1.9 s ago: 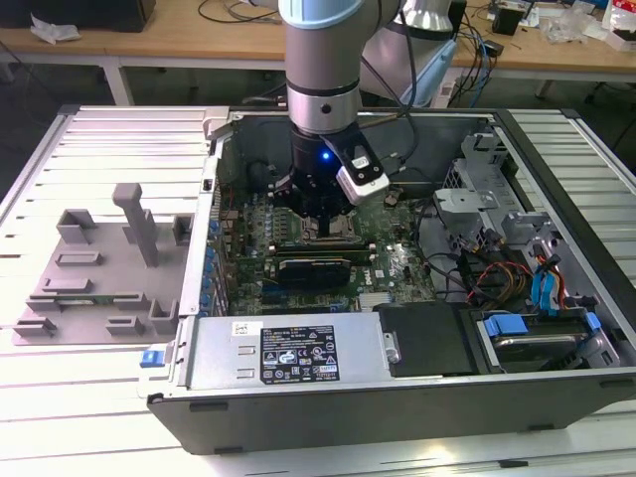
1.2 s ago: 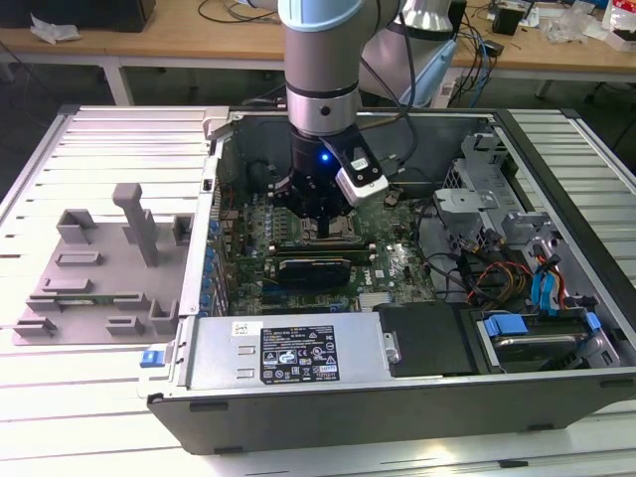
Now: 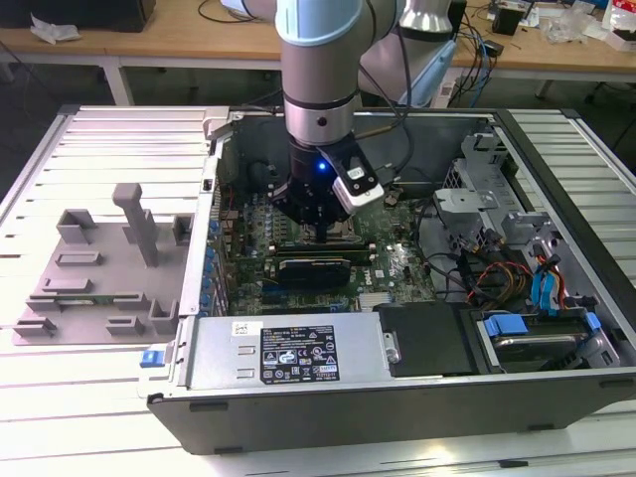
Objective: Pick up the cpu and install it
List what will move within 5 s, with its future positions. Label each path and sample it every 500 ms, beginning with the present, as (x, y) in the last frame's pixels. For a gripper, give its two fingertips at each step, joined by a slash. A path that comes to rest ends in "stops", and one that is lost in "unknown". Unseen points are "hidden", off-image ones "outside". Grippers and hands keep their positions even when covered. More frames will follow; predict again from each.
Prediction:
gripper: (322, 241)/(321, 241) (320, 243)/(319, 243) (315, 243)/(314, 243) (310, 242)/(310, 242) (307, 242)/(307, 242) (307, 242)/(306, 242) (307, 241)/(306, 241) (307, 242)/(306, 242) (307, 243)/(306, 243) (304, 242)/(304, 242) (301, 240)/(301, 240)

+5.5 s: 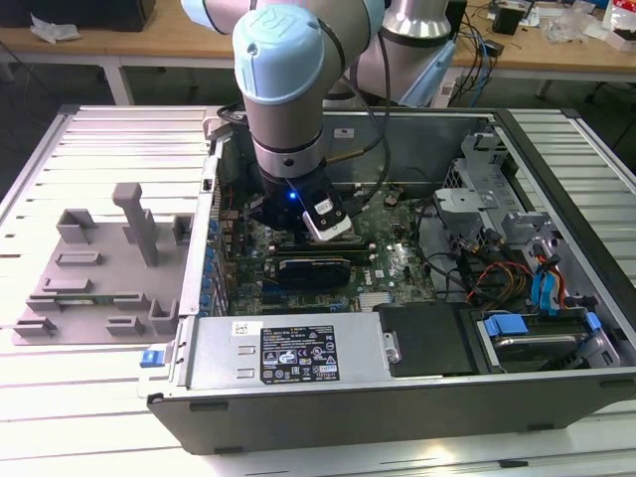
gripper: (301, 240)/(301, 240) (302, 233)/(301, 233) (305, 217)/(304, 217) (312, 223)/(312, 223) (319, 225)/(319, 225) (319, 230)/(319, 230) (313, 236)/(313, 236) (309, 241)/(309, 241) (307, 243)/(306, 243) stops

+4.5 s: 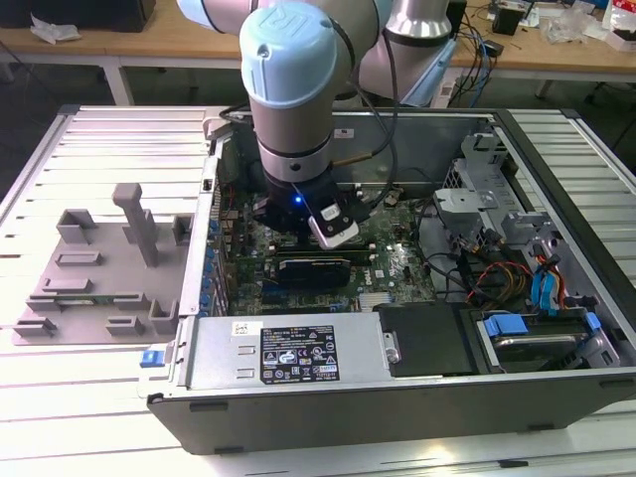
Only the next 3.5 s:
gripper: (304, 242)/(304, 242) (303, 242)/(302, 242) (300, 241)/(300, 241) (299, 240)/(299, 240) (302, 230)/(301, 230) (315, 232)/(315, 232) (323, 222)/(323, 222) (327, 216)/(327, 216)

